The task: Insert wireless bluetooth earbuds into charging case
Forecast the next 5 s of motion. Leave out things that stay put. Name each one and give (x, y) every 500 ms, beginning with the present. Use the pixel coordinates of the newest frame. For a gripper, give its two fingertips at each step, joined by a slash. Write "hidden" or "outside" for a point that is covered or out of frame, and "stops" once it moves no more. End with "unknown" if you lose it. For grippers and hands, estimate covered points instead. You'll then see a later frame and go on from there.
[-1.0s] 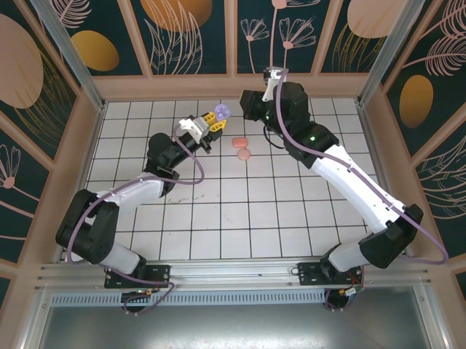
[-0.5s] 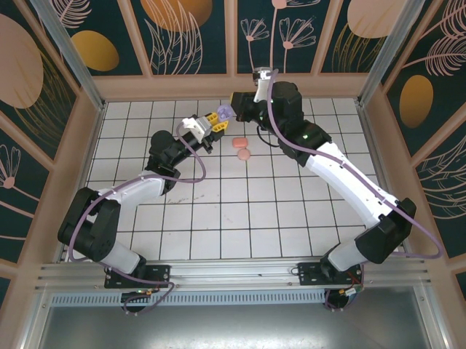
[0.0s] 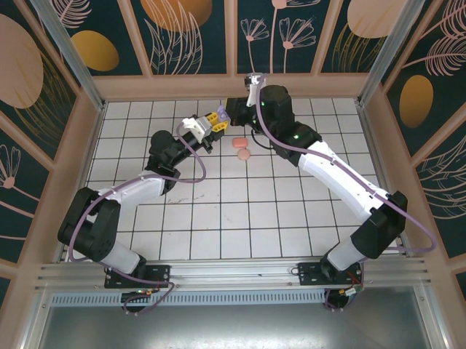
round purple charging case: (225, 113) (226, 113) (226, 114) (226, 114) (226, 115) (226, 114) (226, 116) (228, 123) (231, 135) (234, 146) (237, 155)
robot's left gripper: (224, 115)/(227, 118) (224, 116)/(227, 120) (224, 117)/(227, 120) (224, 117)/(227, 120) (224, 118)/(227, 121) (224, 117)/(227, 120) (226, 119)/(229, 123) (227, 122)/(230, 126) (230, 128)/(232, 131) (240, 157)/(241, 157) (240, 157)/(242, 156)
robot's right gripper: (228, 99)/(230, 99) (228, 101)/(229, 101) (229, 104)/(230, 104) (228, 106)/(229, 105) (227, 111)/(231, 110) (228, 98)/(244, 97) (230, 81)/(232, 81) (225, 106)/(225, 106) (274, 115)/(280, 116) (279, 139)/(287, 142) (279, 134)/(287, 138)

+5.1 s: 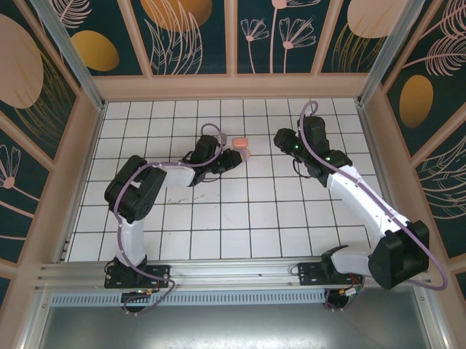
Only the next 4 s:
round purple charging case: (237, 156) (237, 164) hidden hidden (237, 169) stops
robot's left gripper: (240, 158)/(242, 157) (238, 171)/(242, 169) (221, 168)/(239, 164) (184, 129)/(211, 126) (137, 133)/(168, 132) (131, 158)/(159, 156) (128, 151)/(156, 151) (130, 161)/(156, 160) (127, 155)/(152, 153)
robot's right gripper: (279, 134)/(288, 138) (279, 134)/(289, 137) (278, 130)/(297, 137) (329, 120)/(353, 135) (334, 152)/(358, 164) (324, 155)/(349, 162) (317, 158)/(342, 161) stops

